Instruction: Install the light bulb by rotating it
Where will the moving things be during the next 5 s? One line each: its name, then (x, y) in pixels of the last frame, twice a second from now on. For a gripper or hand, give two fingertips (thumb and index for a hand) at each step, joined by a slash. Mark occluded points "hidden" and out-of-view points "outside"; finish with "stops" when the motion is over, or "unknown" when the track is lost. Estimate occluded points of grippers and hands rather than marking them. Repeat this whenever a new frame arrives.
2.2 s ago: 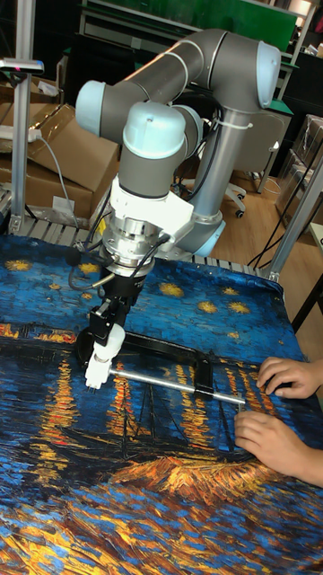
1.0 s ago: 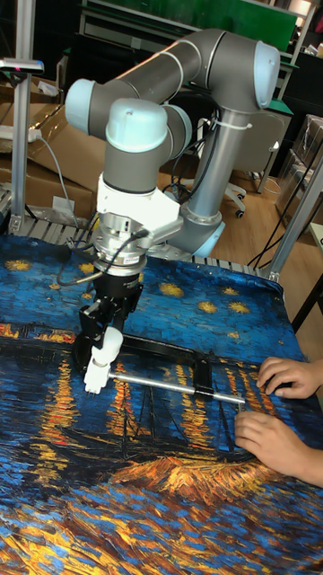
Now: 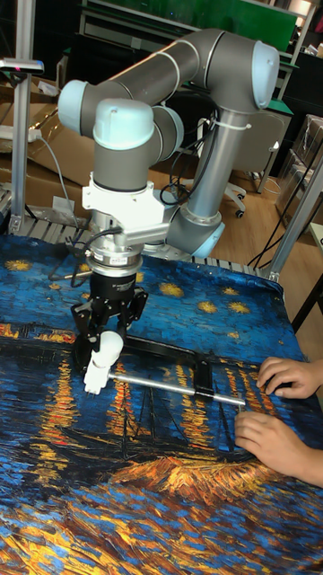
black two-finger gripper: (95, 350)/(122, 338) (91, 348)/(123, 335) (86, 345)/(124, 331) (84, 339)/(121, 324) (83, 331)/(114, 315) (81, 323)/(108, 306) (70, 314)/(99, 298) (83, 323)/(111, 303) (92, 330)/(119, 308) (93, 335)/(119, 312) (95, 340)/(119, 316)
hand on the right: (276, 393)/(267, 393) (276, 393)/(267, 393) (276, 393)/(267, 393) (277, 393)/(267, 393) (277, 393)/(268, 393) (256, 392)/(248, 390) (145, 387)/(143, 377) (123, 373)/(112, 357) (111, 365)/(94, 344) (113, 365)/(95, 343) (115, 366)/(96, 342)

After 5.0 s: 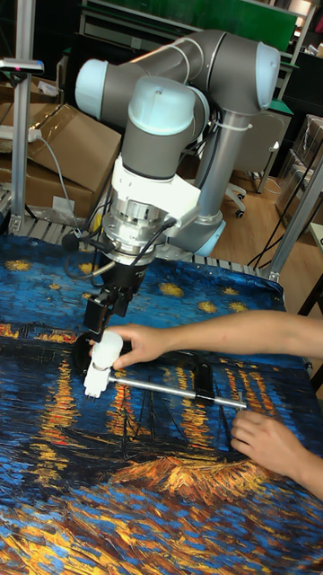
black two-finger gripper: (95, 340)/(119, 316) (95, 344)/(119, 320) (96, 348)/(118, 324) (96, 353)/(118, 327) (96, 356)/(116, 331) (96, 359)/(114, 335) (97, 360)/(114, 339) (98, 360)/(114, 340) (99, 359)/(114, 340) (99, 357)/(115, 340) (102, 356)/(116, 340)
hand on the right: (115, 366)/(96, 342) (162, 365)/(144, 346) (210, 364)/(191, 349) (257, 362)/(239, 353) (256, 361)/(240, 353) stops

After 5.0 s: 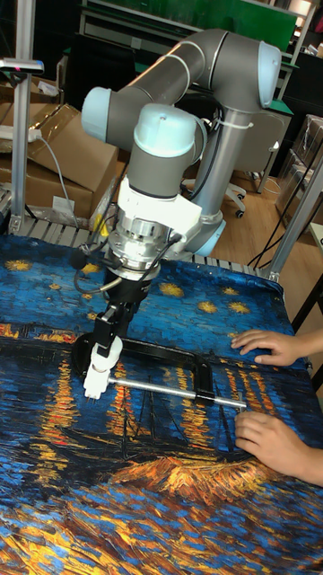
white light bulb: (107, 353) (107, 353) (107, 353) (108, 353) (108, 352) (108, 352) (109, 357) (108, 359) (106, 361) (105, 363) (104, 364)
white plug-in bulb socket: (96, 382) (96, 382) (96, 382) (96, 382) (96, 382) (96, 382) (97, 387) (97, 390) (96, 393) (95, 396) (94, 396)
black C-clamp: (154, 372) (154, 372) (154, 372) (154, 372) (154, 372) (154, 372) (154, 374) (153, 376) (152, 377) stops
black two-finger gripper: (102, 356)/(116, 340) (101, 357)/(115, 340) (101, 358)/(115, 340) (101, 358)/(115, 340) (102, 357)/(116, 340) (102, 357)/(116, 340) (102, 361)/(116, 344) (100, 363)/(116, 346) (97, 365)/(115, 349) (95, 367)/(114, 351) (93, 366)/(114, 351)
hand on the right: (256, 360)/(240, 353) (256, 360)/(240, 353) (256, 360)/(240, 353) (256, 360)/(240, 353) (256, 360)/(240, 353) (256, 360)/(240, 353) (256, 360)/(240, 353) (254, 370)/(239, 363) (250, 386)/(237, 379) (246, 403)/(236, 394) (245, 406)/(235, 398)

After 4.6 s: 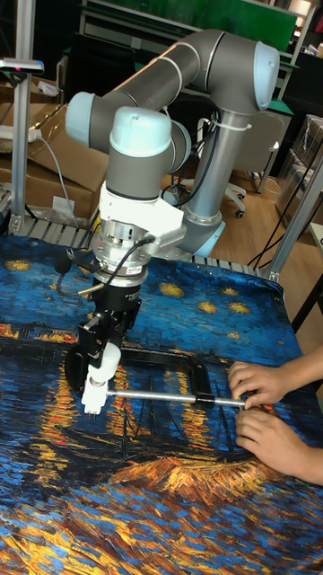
white light bulb: (104, 364) (104, 364) (103, 364) (102, 366) (101, 370) (99, 367) (96, 362) (96, 359) stops
white plug-in bulb socket: (94, 396) (94, 396) (94, 396) (94, 399) (93, 403) (95, 401) (98, 397) (98, 394) stops
black two-finger gripper: (94, 367)/(114, 351) (93, 366)/(114, 352) (91, 366)/(114, 352) (90, 367)/(114, 354) (89, 371)/(114, 358) (82, 368)/(111, 353) (73, 362)/(106, 344) (78, 357)/(112, 337) (85, 353)/(118, 332) (86, 354)/(118, 332) (83, 355)/(116, 334)
hand on the left: (245, 413)/(237, 416) (245, 413)/(237, 416) (245, 413)/(237, 416) (245, 413)/(237, 417) (245, 414)/(237, 417) (247, 412)/(236, 418) (250, 410)/(234, 419) (239, 406)/(226, 414) (227, 403)/(216, 408) (224, 402)/(212, 408) (224, 402)/(212, 408)
hand on the right: (245, 406)/(235, 398) (245, 406)/(235, 398) (246, 406)/(235, 398) (244, 402)/(232, 395) (242, 395)/(228, 390) (234, 395)/(217, 388) (221, 395)/(200, 385) (207, 392)/(191, 386) (200, 391)/(186, 388) (219, 400)/(192, 392) (219, 399)/(192, 392)

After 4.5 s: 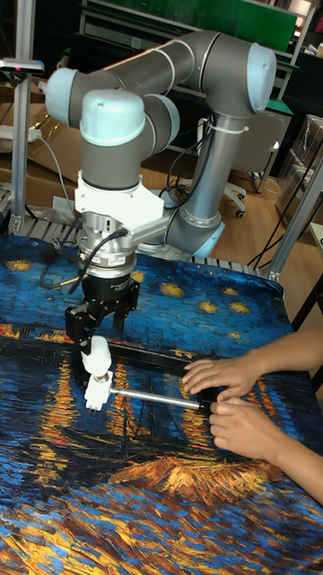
black two-finger gripper: (86, 354)/(118, 332) (83, 355)/(116, 334) (81, 357)/(114, 336) (79, 358)/(112, 338) (78, 359)/(112, 341) (79, 359)/(113, 340) (79, 359)/(113, 340) (79, 359)/(113, 339) (80, 359)/(112, 342) (81, 360)/(110, 344) (82, 361)/(110, 347)

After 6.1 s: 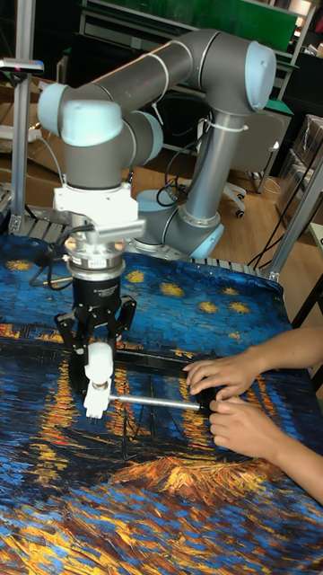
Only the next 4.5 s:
white light bulb: (99, 364) (101, 363) (102, 361) (103, 362) (104, 365) (105, 368) (106, 371) (106, 373) (107, 375) (107, 377)
black two-finger gripper: (83, 365)/(113, 354) (85, 363)/(115, 352) (87, 361)/(117, 350) (89, 362)/(119, 352) (90, 366)/(120, 355) (92, 370)/(122, 358) (92, 372)/(122, 360) (93, 374)/(123, 362) (93, 377)/(124, 365) (94, 380)/(125, 369)

